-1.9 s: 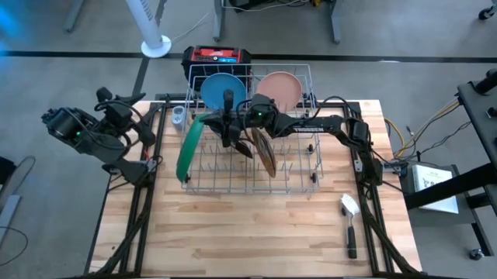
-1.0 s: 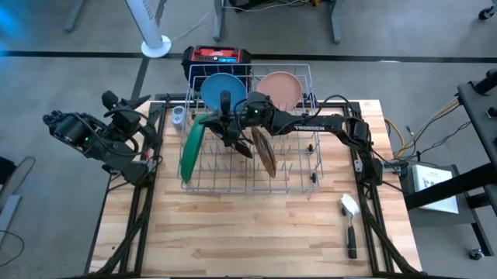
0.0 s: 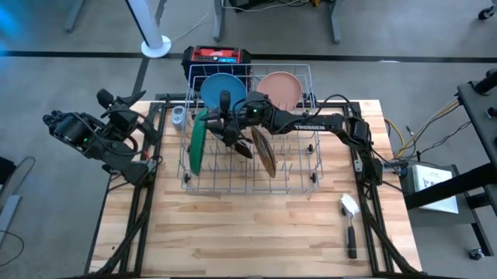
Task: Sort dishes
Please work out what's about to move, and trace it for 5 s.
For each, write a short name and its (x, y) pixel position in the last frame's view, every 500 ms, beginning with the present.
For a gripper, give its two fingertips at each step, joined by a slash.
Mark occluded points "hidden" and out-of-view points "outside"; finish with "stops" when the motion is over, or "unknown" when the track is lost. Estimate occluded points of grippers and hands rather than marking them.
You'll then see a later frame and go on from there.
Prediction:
robot's left gripper: (147, 92)/(160, 102) (148, 92)/(160, 102) (148, 92)/(160, 103) (148, 93)/(161, 103) (148, 93)/(161, 103) (149, 93)/(161, 103) (151, 96)/(163, 106) (165, 111)/(175, 122) (176, 119)/(185, 131) (162, 106)/(172, 117) (151, 95)/(163, 106)
robot's right gripper: (201, 127)/(199, 121) (201, 125)/(199, 116) (202, 123)/(201, 113) (202, 123)/(201, 113) (204, 121)/(203, 105) (209, 120)/(207, 102) (222, 113)/(220, 95) (235, 128)/(232, 109) (236, 141)/(236, 140) (236, 140)/(236, 130) (234, 150)/(237, 136)

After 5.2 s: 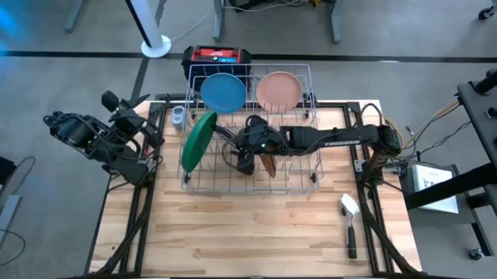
robot's right gripper: (231, 152)/(235, 139) (226, 149)/(232, 138) (227, 147)/(232, 137) (230, 140)/(231, 138) (234, 138)/(234, 138) (232, 144)/(233, 142) (229, 147)/(234, 137) (233, 139)/(234, 137) (235, 135)/(235, 134) (238, 135)/(238, 135) (241, 136)/(241, 135)

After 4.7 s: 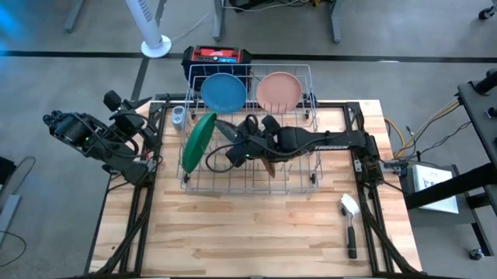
green plate: (199, 143) (199, 143) (202, 143) (207, 147) (210, 150) (210, 150) (211, 148) (207, 147) (200, 146) (192, 146) (187, 147)
robot's right gripper: (240, 137)/(241, 136) (241, 135)/(241, 135) (242, 135)/(242, 135) (242, 135)/(242, 135) (229, 148)/(233, 138) (227, 146)/(231, 134) (229, 138)/(232, 132) (230, 132)/(231, 129) (232, 127)/(233, 126) (232, 122)/(232, 122) (233, 117)/(234, 116)

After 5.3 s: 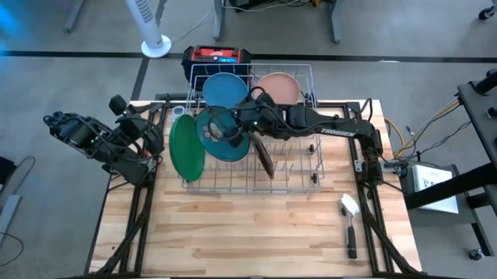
teal patterned plate: (223, 134) (225, 128) (242, 117) (265, 106) (284, 106) (285, 117) (287, 124) (286, 129) (286, 132) stops
robot's right gripper: (233, 116)/(233, 116) (234, 109)/(234, 109) (253, 98)/(253, 98) (278, 85)/(278, 85) (295, 88)/(295, 88) (292, 98)/(292, 98) (291, 106)/(291, 106) (290, 112)/(290, 112) (290, 117)/(290, 117) stops

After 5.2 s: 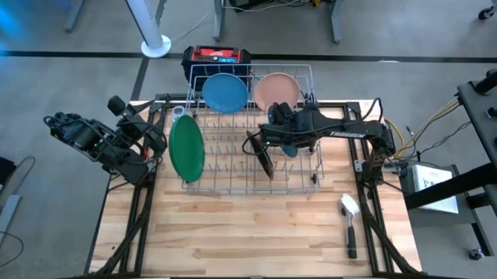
robot's right gripper: (286, 119)/(286, 119) (284, 119)/(284, 119) (283, 122)/(283, 122) (282, 124)/(282, 124) (285, 128)/(285, 128) (285, 128)/(285, 128) (285, 124)/(285, 124) (285, 125)/(285, 125) (283, 126)/(283, 126) stops

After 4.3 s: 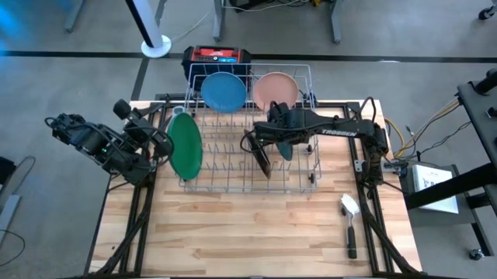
robot's right gripper: (283, 124)/(283, 124) (280, 127)/(280, 127) (275, 130)/(279, 129) (275, 130)/(277, 129) (274, 132)/(276, 131) (272, 138)/(276, 137) (276, 142)/(279, 141) (279, 145)/(281, 144) (279, 150)/(281, 149) (278, 156)/(281, 155) (279, 160)/(280, 159)

